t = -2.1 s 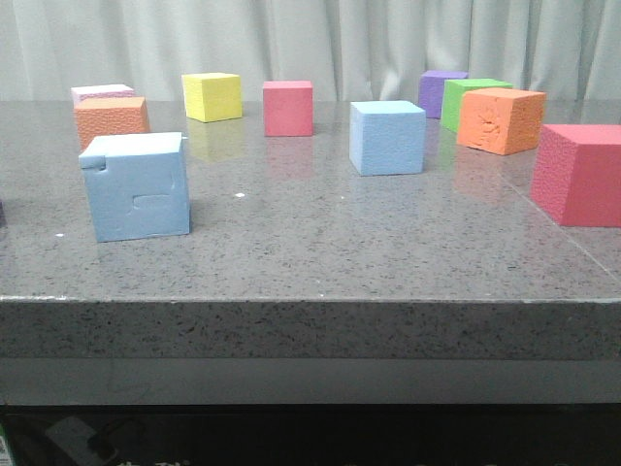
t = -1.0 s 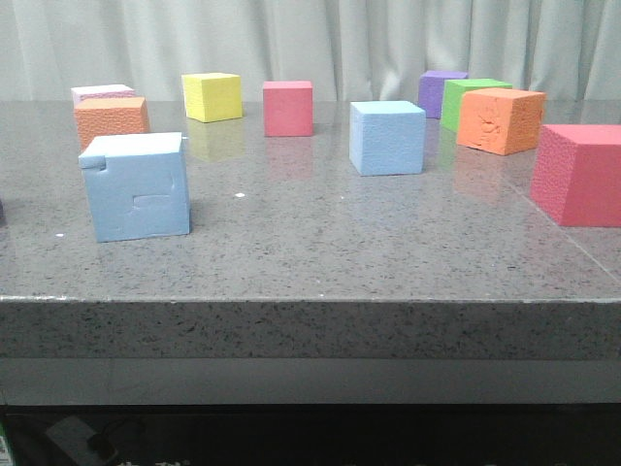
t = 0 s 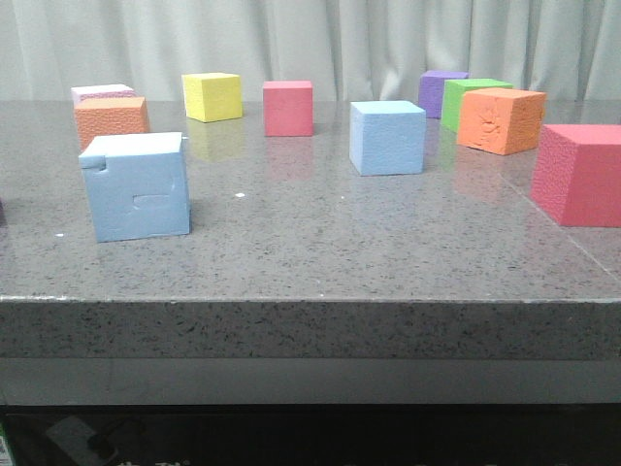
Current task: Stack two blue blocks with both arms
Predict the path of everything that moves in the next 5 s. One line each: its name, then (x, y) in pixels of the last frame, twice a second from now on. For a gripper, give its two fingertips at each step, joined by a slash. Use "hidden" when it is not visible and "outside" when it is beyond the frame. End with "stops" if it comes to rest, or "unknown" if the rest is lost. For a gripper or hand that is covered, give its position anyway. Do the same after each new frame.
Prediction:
right gripper: outside outside outside outside outside outside outside outside outside (357, 46)/(444, 54) (349, 104)/(432, 108)

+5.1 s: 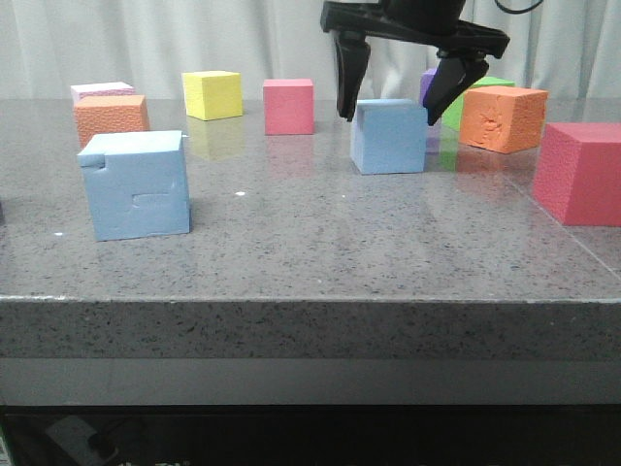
light blue foam block: (388, 137) (388, 136) (383, 105) (348, 101) (319, 139) (321, 154) (320, 157) stops
right gripper: (346, 118)/(429, 122) (353, 120)/(421, 121) (352, 85)/(415, 86) (314, 74)/(384, 79) (281, 111)/(355, 116) (281, 129)/(356, 138) (270, 95)/(357, 112) (259, 54)/(354, 79) (253, 21)/(348, 53) (249, 0)/(343, 37) outside

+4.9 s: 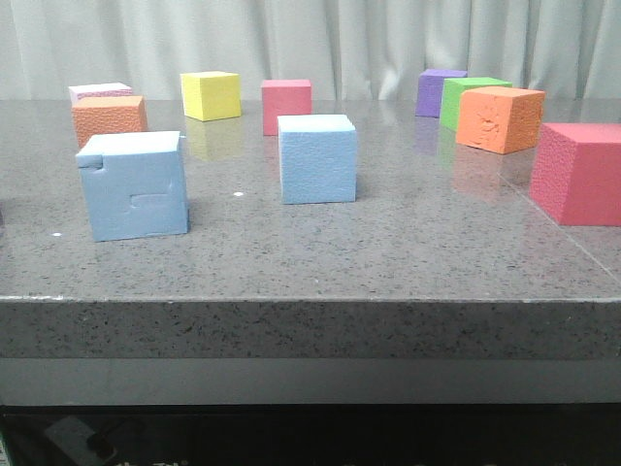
dented light blue foam block: (136, 185) (136, 185) (136, 185) (136, 185) (136, 185) (136, 185) (136, 185) (136, 185) (136, 185) (148, 133) (202, 44)
left gripper: outside outside outside outside outside (36, 49)/(161, 32) (51, 122)/(183, 112) (63, 172)/(199, 164) (75, 174)/(195, 170) (95, 113)/(197, 117) (151, 23)/(247, 24)

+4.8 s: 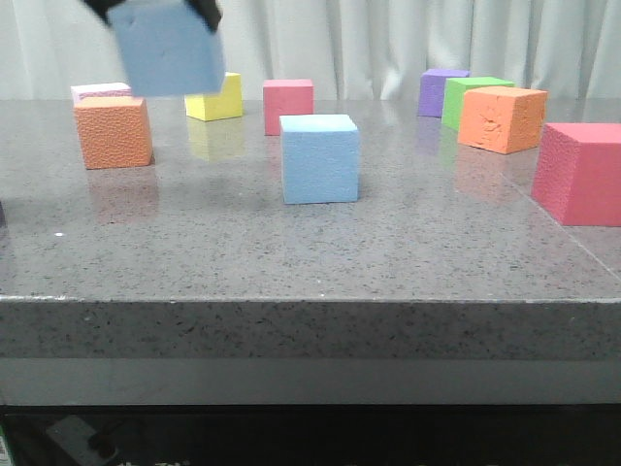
dented light blue foam block: (168, 47) (260, 40) (287, 62) (304, 78) (303, 80) (306, 83) stops
left gripper: (113, 23)/(214, 28) (215, 23)/(301, 18) (244, 47)/(330, 42) (262, 67)/(348, 62) (262, 77)/(353, 65) (268, 52)/(363, 36) outside outside outside outside outside

